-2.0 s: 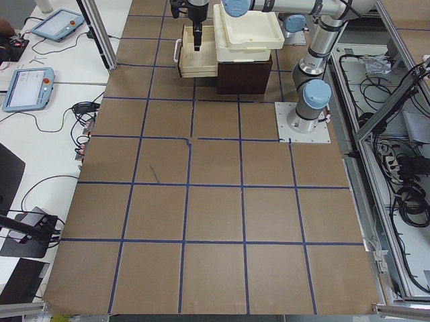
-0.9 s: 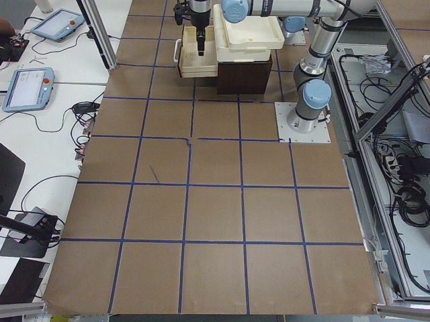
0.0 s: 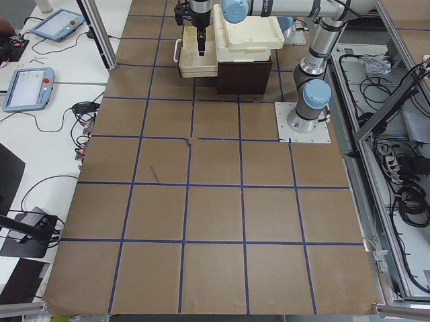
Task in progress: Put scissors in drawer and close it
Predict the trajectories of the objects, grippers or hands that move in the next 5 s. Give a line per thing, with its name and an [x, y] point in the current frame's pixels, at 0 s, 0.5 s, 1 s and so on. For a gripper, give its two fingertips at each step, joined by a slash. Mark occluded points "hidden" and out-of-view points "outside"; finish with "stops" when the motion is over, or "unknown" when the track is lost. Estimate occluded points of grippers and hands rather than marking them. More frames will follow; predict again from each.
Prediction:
orange-handled scissors: hidden hidden hidden hidden hidden hidden hidden [177, 2] [176, 5] [185, 21] [193, 38]
robot's right gripper: outside outside [199, 2]/[187, 0] [199, 4]/[187, 2] [197, 6]/[187, 4] [194, 7]/[189, 6] [190, 4]/[186, 3] outside [180, 2]/[176, 1] [190, 18]/[185, 17] [196, 34]/[192, 34]

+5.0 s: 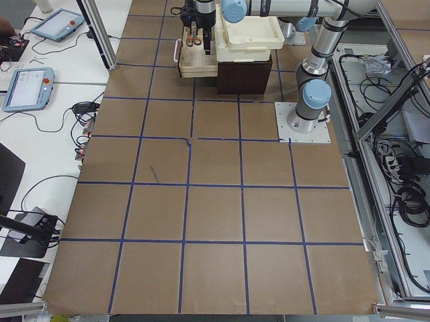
orange-handled scissors: [193, 38] [196, 46] [198, 51] [198, 55] [200, 57] stops
robot's left gripper: [208, 55]/[208, 41] [208, 55]/[208, 41] [208, 56]/[208, 43] [207, 58]/[208, 44] [206, 59]/[207, 46] [205, 62]/[206, 48] [206, 63]/[206, 49] [201, 62]/[201, 48] [180, 65]/[181, 50] [164, 74]/[165, 58] [167, 76]/[168, 60]
robot's right gripper: [196, 34]/[192, 34] [200, 42]/[195, 42] [200, 48]/[196, 48] [201, 50]/[196, 50] [202, 53]/[198, 52] [203, 54]/[198, 54] [207, 53]/[195, 53] [202, 38]/[186, 34] [199, 10]/[188, 2] outside outside

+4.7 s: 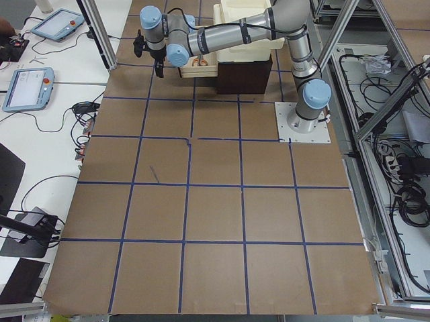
orange-handled scissors: [200, 58] [200, 58] [200, 58] [200, 58] [201, 58] [202, 58] [202, 58] [207, 58] [212, 58] [214, 58] hidden
wooden drawer with white handle: [198, 52] [198, 52] [198, 52] [198, 52] [199, 52] [200, 52] [201, 52] [206, 52] [210, 52] [215, 52] [220, 52]
robot's left gripper: [162, 77]/[163, 61] [173, 77]/[174, 61] [171, 77]/[172, 62] [169, 77]/[170, 62] [170, 78]/[171, 62] [174, 79]/[172, 64] [181, 80]/[179, 65] [187, 77]/[185, 62] [193, 77]/[190, 62] [197, 75]/[193, 60] [203, 73]/[199, 58]

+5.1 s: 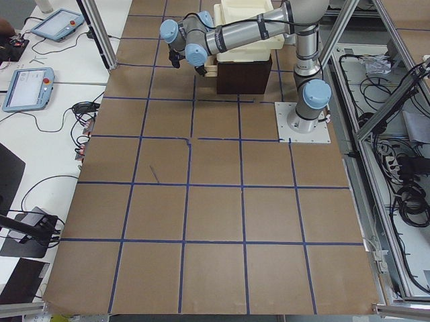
wooden drawer with white handle: [221, 52] [224, 52] [228, 52] stops
robot's left gripper: [205, 72]/[201, 58] [211, 72]/[206, 57] [214, 71]/[209, 57] [217, 70]/[211, 57] [219, 70]/[212, 56] [217, 70]/[211, 56] [216, 70]/[210, 57] [216, 75]/[211, 61] [204, 75]/[200, 60] [187, 67]/[188, 53] [192, 59]/[193, 46]

